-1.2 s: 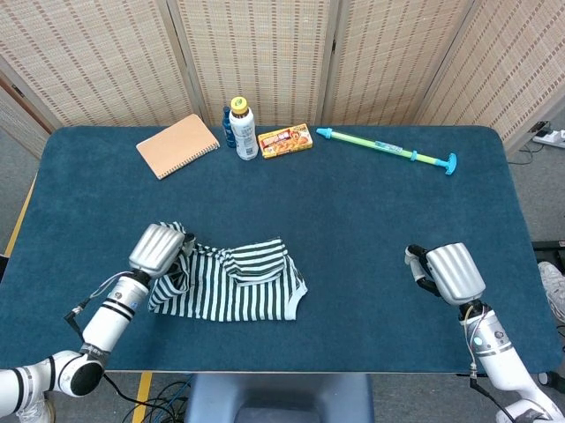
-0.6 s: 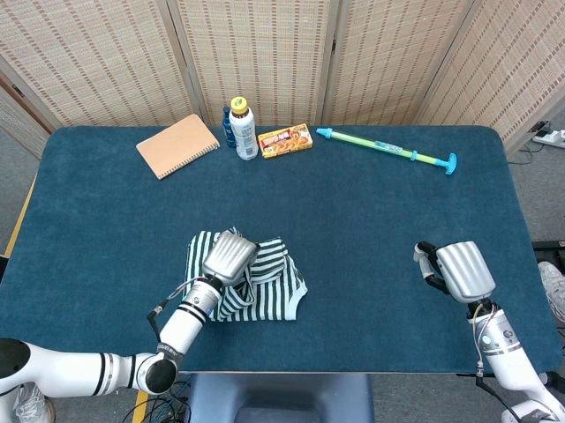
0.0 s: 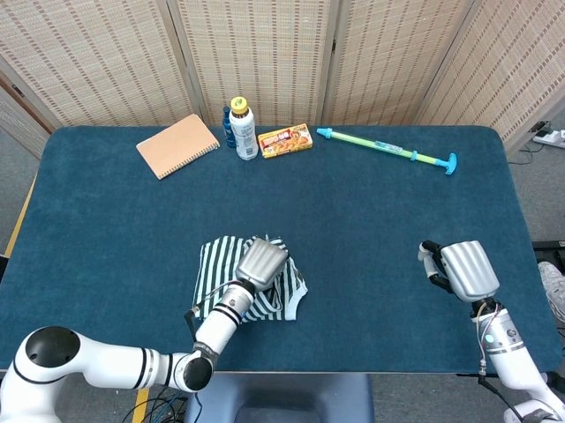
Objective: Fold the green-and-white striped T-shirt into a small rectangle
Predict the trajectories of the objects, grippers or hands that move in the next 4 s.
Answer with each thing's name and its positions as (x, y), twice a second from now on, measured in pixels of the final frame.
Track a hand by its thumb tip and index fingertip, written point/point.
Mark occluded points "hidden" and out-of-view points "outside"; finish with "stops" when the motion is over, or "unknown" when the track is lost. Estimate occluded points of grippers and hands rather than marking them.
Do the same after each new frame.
left robot hand: (282, 269)/(286, 256) (295, 272)/(300, 258) (298, 266)/(310, 240) (287, 268)/(306, 231) (296, 287)/(313, 252) (296, 295)/(315, 259) (237, 271)/(251, 217) (146, 261)/(145, 207) (94, 278)/(86, 225)
right robot hand: (426, 257)/(420, 257) (430, 258)/(425, 257) (431, 258)/(425, 257) (430, 258)/(425, 257) (430, 258)/(424, 257) (434, 258)/(428, 257) (439, 257)/(432, 254) (441, 266)/(431, 246) (445, 272)/(433, 232)

